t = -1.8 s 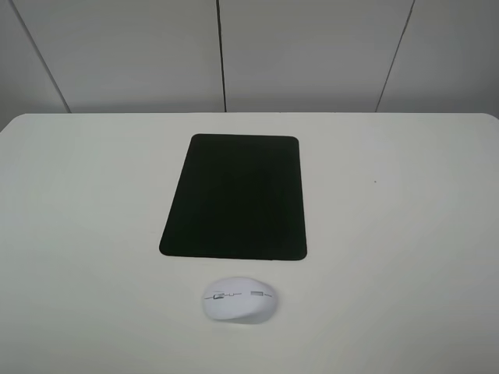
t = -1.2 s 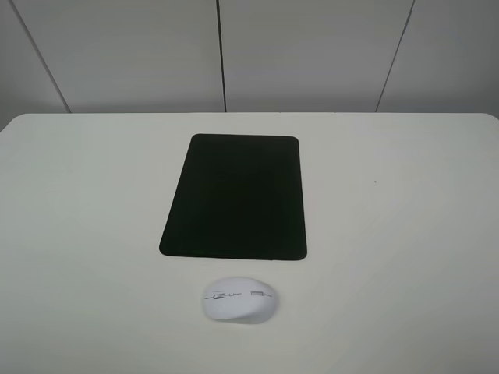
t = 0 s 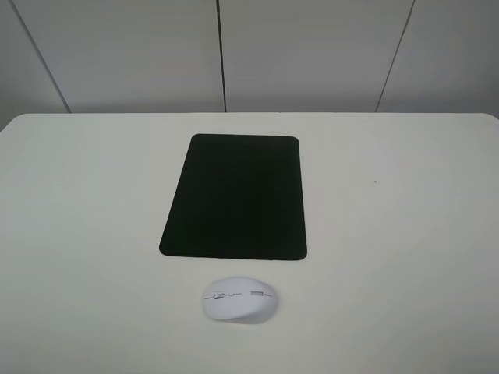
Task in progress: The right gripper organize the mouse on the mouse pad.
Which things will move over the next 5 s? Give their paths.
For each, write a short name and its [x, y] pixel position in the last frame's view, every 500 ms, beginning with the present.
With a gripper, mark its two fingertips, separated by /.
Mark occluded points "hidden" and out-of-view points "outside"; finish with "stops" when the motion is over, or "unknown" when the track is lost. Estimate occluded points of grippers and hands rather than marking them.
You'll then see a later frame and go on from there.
black robot gripper: outside outside outside [346, 223]/[361, 195] [290, 270]/[290, 231] [256, 293]/[256, 249] [246, 313]/[246, 267] [244, 316]/[244, 270] [242, 321]/[243, 275] [240, 316]/[241, 278] [240, 316]/[241, 278]

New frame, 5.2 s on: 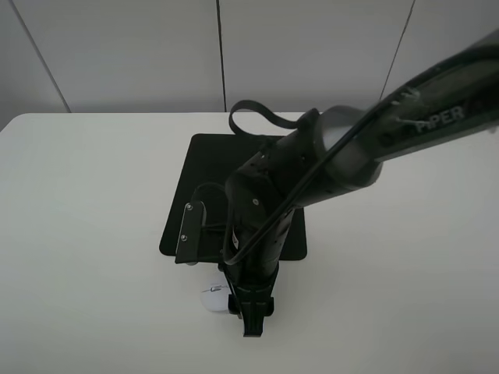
white computer mouse: [238, 293] [241, 292] [218, 236] [240, 172] [244, 166] [246, 172] [250, 177] stops
black robot gripper: [240, 316]/[241, 278] [243, 315]/[244, 277] [214, 254]/[230, 223] [227, 188]/[258, 171] [227, 178]/[262, 171] [229, 182]/[265, 177] [234, 186]/[269, 180] [233, 186]/[271, 181] [229, 187]/[278, 180] [225, 168]/[280, 161] [225, 147]/[281, 141]

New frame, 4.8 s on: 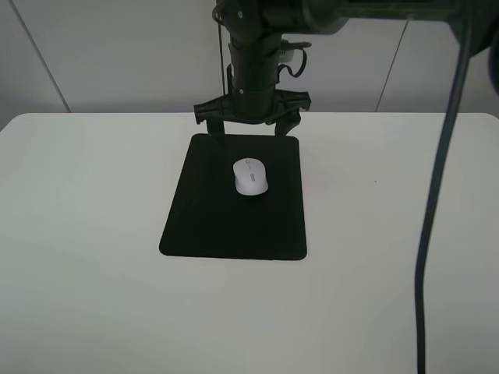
black robot gripper: [223, 148]/[278, 142] [229, 146]/[284, 139] [281, 155]/[338, 154] [388, 162]/[455, 165] outside outside outside outside outside outside outside

